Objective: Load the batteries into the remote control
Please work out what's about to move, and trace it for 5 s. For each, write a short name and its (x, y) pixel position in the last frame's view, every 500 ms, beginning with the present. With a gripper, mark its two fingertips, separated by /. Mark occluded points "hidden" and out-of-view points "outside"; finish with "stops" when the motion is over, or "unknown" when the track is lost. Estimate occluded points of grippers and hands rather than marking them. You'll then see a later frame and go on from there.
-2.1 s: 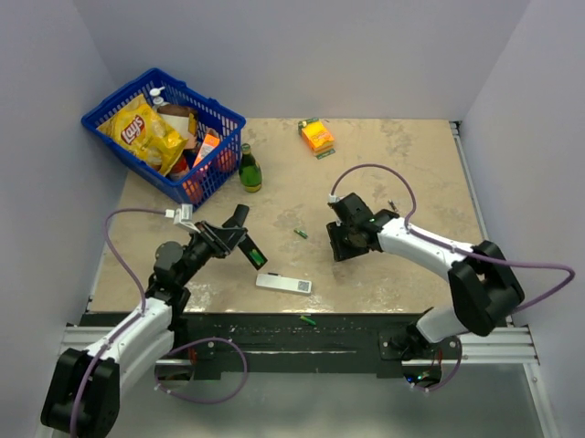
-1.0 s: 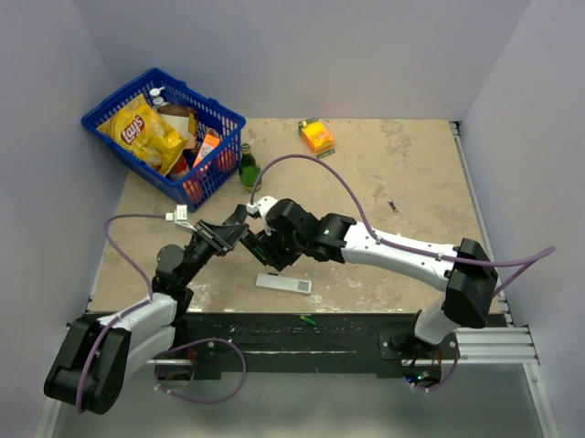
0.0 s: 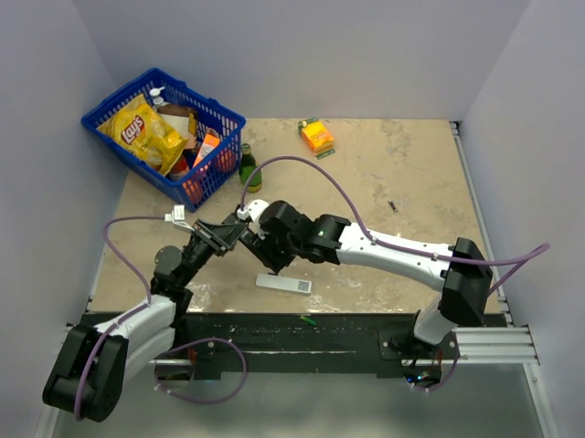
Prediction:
robot's left gripper: (246, 224)/(246, 223) (245, 224)/(246, 223) (243, 222)/(244, 220) (242, 221)/(243, 220) (243, 221)/(243, 220) (242, 219)/(243, 218) (243, 218)/(243, 217) (243, 217)/(243, 216) stops
robot's right gripper: (266, 262)/(274, 252) (265, 262)/(273, 252) (264, 261)/(272, 250) (264, 260)/(272, 250) (264, 260)/(272, 250) (262, 261)/(273, 248) (260, 266)/(278, 243) (265, 240)/(288, 220) (262, 237)/(283, 224) (261, 234)/(277, 225) (265, 231)/(278, 224)

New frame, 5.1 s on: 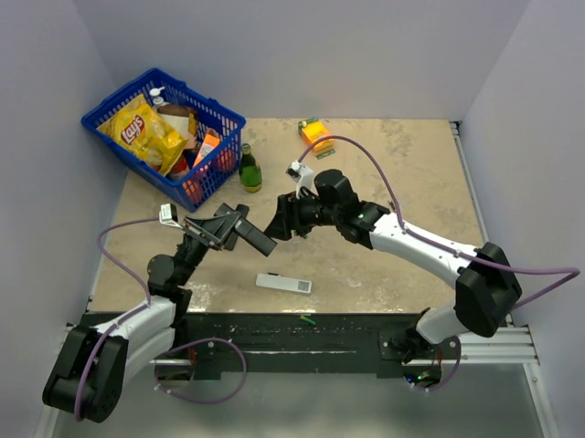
black remote control: (251, 234) (252, 235) (251, 235) (255, 244) stops
robot's left gripper: (240, 213)/(239, 212) (241, 215)/(240, 214) (241, 217)/(240, 215) (248, 229)/(248, 227) (253, 228)/(253, 226) stops
robot's right gripper: (265, 233)/(278, 226) (275, 226)/(292, 218) (280, 231)/(295, 222) (287, 261)/(294, 232) (279, 277)/(274, 247) (277, 279)/(269, 253) (276, 280)/(268, 256) (273, 277)/(266, 256) (269, 272)/(264, 254) stops

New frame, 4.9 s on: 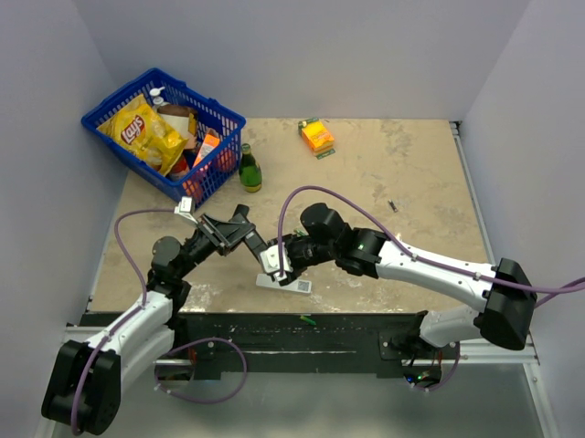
black remote control: (256, 244) (256, 243) (257, 242) (257, 239) (265, 228) (266, 229) (262, 231) (257, 233) (258, 235) (275, 232) (334, 212)
robot's left gripper: (254, 226)/(254, 225) (255, 225)/(255, 224) (258, 225)/(258, 223) (259, 223)/(260, 221) (266, 211)/(267, 210) (268, 212)/(270, 212) (262, 215)/(264, 215) (258, 213)/(259, 213) (257, 214)/(259, 213) (240, 212)/(254, 211) (198, 207)/(224, 204)
robot's right gripper: (267, 271)/(262, 254) (266, 269)/(261, 252) (266, 268)/(260, 250) (266, 265)/(260, 247) (276, 253)/(272, 228) (288, 259)/(290, 225) (263, 263)/(276, 231) (247, 251)/(270, 229) (256, 247)/(267, 238) (268, 248)/(279, 238) (331, 219)/(344, 215)

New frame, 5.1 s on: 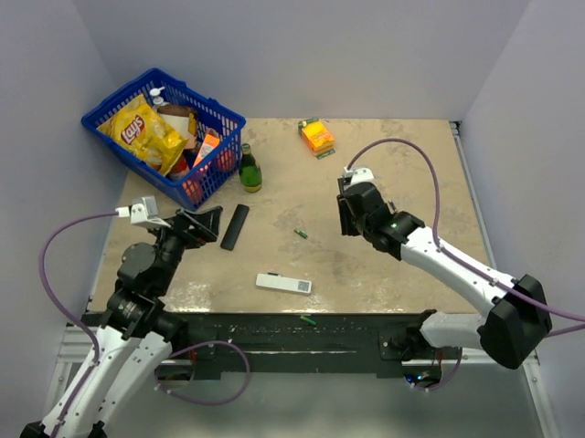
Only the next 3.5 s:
black remote control: (346, 207) (356, 217) (362, 226) (361, 229) stops
robot's left gripper: (194, 210)/(220, 205) (150, 211)/(182, 204) (140, 217)/(174, 207) (140, 217)/(173, 207) (140, 217)/(173, 207) (141, 217)/(174, 208) (111, 222)/(146, 213) (102, 228)/(137, 217)
robot's right gripper: (344, 220)/(357, 217) (360, 232)/(372, 231) (358, 240)/(370, 239) (354, 241)/(370, 239) (355, 222)/(386, 222) (416, 193)/(451, 206) (480, 221)/(516, 235) (474, 223)/(513, 235)

